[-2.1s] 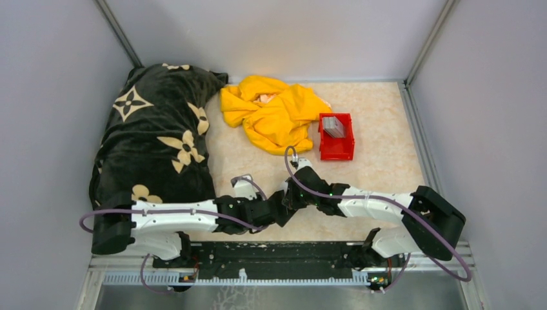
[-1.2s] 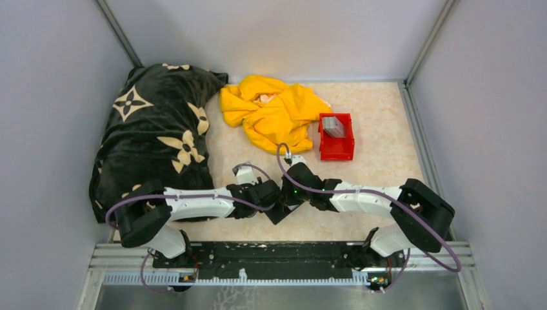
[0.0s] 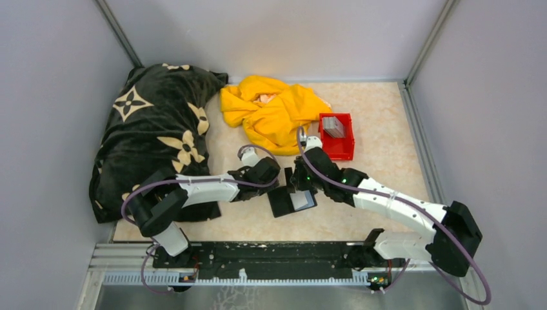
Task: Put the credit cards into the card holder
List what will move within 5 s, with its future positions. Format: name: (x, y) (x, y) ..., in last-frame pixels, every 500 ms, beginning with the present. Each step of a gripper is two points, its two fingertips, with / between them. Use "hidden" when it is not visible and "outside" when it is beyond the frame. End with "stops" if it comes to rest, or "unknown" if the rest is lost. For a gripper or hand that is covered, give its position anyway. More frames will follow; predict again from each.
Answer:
black credit card: (291, 180) (306, 183) (311, 186) (312, 188) (313, 188) (314, 189) (316, 190) (316, 191) (315, 191) (312, 190) (300, 191)
robot's left gripper: (268, 187)/(275, 184) (270, 186)/(277, 182) (273, 184)/(280, 181) (273, 184)/(280, 181) (274, 184)/(280, 181) (275, 184)/(281, 181) stops
robot's right gripper: (292, 178)/(292, 178) (308, 183)/(308, 183) (313, 188)/(313, 188) (313, 189)/(313, 189) (313, 191)/(313, 191) (314, 191)/(314, 191) (317, 192)/(317, 192) (318, 193)/(318, 193) (314, 192)/(314, 192) (309, 194)/(309, 194) (298, 190)/(298, 190)

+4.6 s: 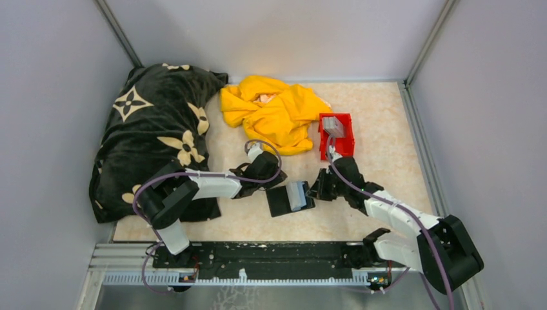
black credit card: (310, 190) (296, 192) (292, 199) (290, 198) (290, 198) (290, 198) (294, 197) (300, 198) (306, 200) stops
robot's left gripper: (278, 183)/(284, 180) (279, 182)/(284, 180) (279, 182)/(284, 180) (264, 186)/(270, 184) (254, 202)/(258, 201) (264, 203)/(266, 202) (272, 199)/(272, 199) stops
robot's right gripper: (307, 193)/(307, 193) (295, 192)/(295, 192) (291, 199)/(291, 199) (291, 196)/(291, 196) (290, 196)/(290, 196) (290, 196)/(290, 196) (291, 195)/(291, 195) (300, 193)/(300, 193) (306, 197)/(306, 197) stops

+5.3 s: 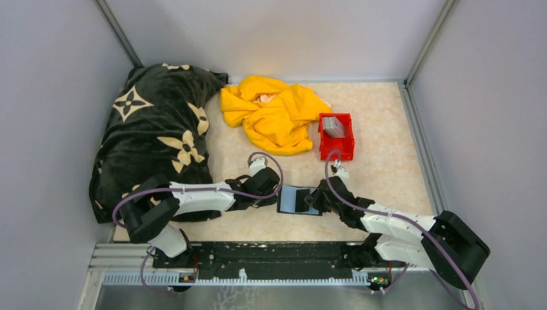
robot's right gripper: (307, 198)/(307, 198) (307, 197)/(307, 197) (304, 195)/(304, 195) (305, 201)/(305, 201) (300, 199)/(300, 199) (293, 197)/(301, 199) (294, 198)/(302, 199) (292, 199)/(302, 199) (296, 200)/(306, 201) (300, 202)/(309, 203) (294, 200)/(304, 200)

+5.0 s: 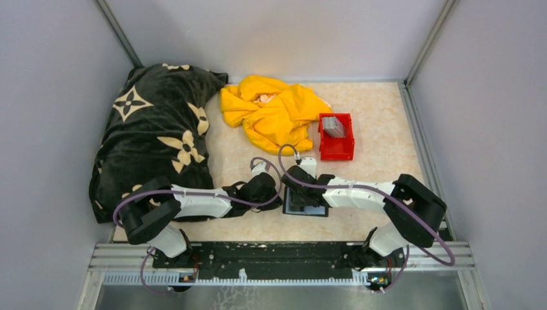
black card holder with blue sleeves: (306, 202) (305, 201) (311, 203) (310, 202) (307, 200) (293, 195) (278, 190) stops
black credit card: (298, 201) (298, 200) (304, 203) (302, 203) (298, 202) (283, 197) (267, 190) stops
robot's left gripper: (281, 203)/(281, 203) (281, 204)/(281, 204) (282, 204)/(282, 204) (282, 204)/(282, 204) (282, 204)/(282, 204) (264, 199)/(264, 199) (246, 203)/(246, 203) (248, 194)/(248, 194) (246, 179)/(267, 175) (245, 172)/(262, 167) (243, 173)/(262, 166)
robot's right gripper: (293, 200)/(303, 200) (292, 198)/(303, 198) (302, 201)/(311, 201) (305, 201)/(310, 202) (301, 199)/(303, 199) (287, 192)/(289, 192) (268, 185)/(271, 185) (264, 179)/(272, 178) (291, 140)/(304, 141) (318, 127)/(332, 130) (328, 124)/(341, 127)

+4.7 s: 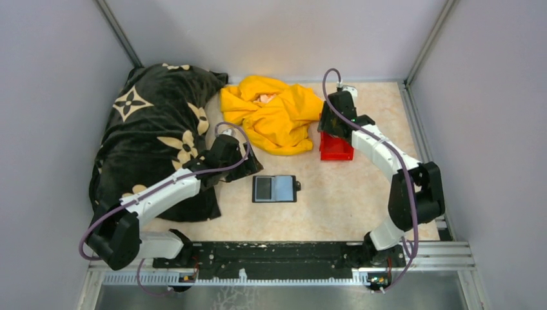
grey credit card with black stripe: hidden hidden (338, 127) (338, 127) (337, 127) (335, 128) (335, 127) (334, 126) (329, 138) (306, 173) (291, 190)
robot's left gripper: (243, 173)/(261, 166) (243, 172)/(262, 165) (244, 171)/(262, 164) (245, 172)/(262, 166) (246, 173)/(262, 167) (246, 173)/(262, 167) (246, 174)/(263, 168) (249, 172)/(266, 166) (264, 163)/(276, 163) (272, 168)/(278, 175) (277, 179)/(280, 186)
robot's right gripper: (323, 126)/(337, 128) (328, 125)/(341, 128) (330, 123)/(342, 126) (330, 121)/(338, 123) (330, 121)/(335, 123) (330, 122)/(333, 123) (333, 122)/(333, 122) (339, 118)/(339, 118) (333, 129)/(333, 129) (308, 173)/(308, 173) (294, 181)/(294, 181)

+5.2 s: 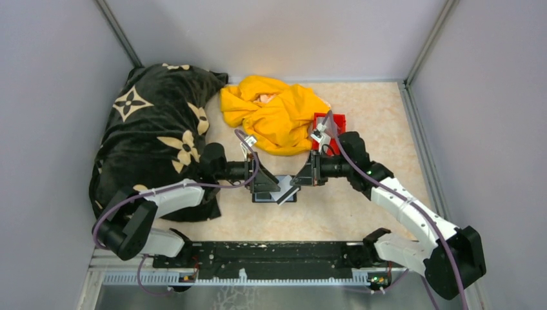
grey credit card with black stripe: (287, 191) (281, 193) (282, 192) (273, 190) (266, 189) (265, 190) (266, 190) (267, 190) stops
robot's left gripper: (279, 182)/(280, 188) (283, 191)/(283, 192) (284, 191)/(284, 191) (276, 185)/(276, 185) (269, 189)/(269, 189) (269, 189)/(269, 189) (271, 188)/(271, 188) (272, 187)/(272, 187) stops

